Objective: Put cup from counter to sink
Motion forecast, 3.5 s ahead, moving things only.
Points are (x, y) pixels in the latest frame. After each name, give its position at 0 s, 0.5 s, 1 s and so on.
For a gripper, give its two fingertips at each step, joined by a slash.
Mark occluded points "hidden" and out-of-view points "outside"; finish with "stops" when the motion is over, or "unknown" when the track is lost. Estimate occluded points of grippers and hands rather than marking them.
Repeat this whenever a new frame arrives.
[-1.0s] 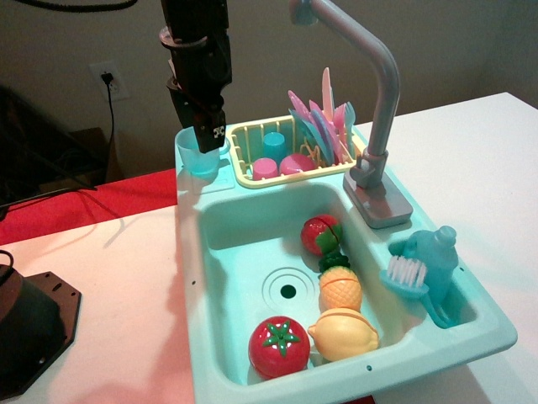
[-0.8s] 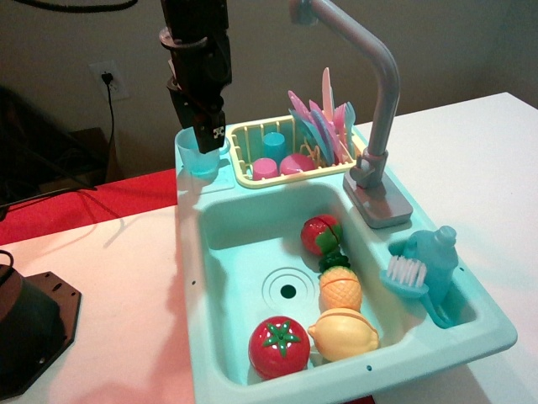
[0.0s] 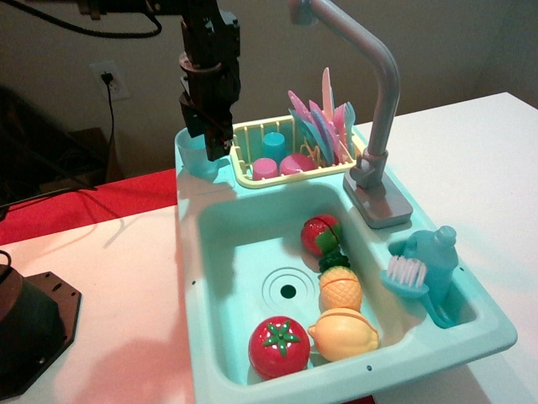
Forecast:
translucent blue cup: (201, 152) (202, 152) (207, 153) (209, 155) (214, 162) (223, 194) (231, 217) (237, 226)
black robot gripper: (218, 159)/(197, 136) (219, 175)/(201, 149) (218, 176)/(206, 157) (215, 176)/(212, 169) (220, 187)/(217, 179) (227, 224)/(224, 216) (235, 246)/(232, 238) (242, 255)/(239, 247)

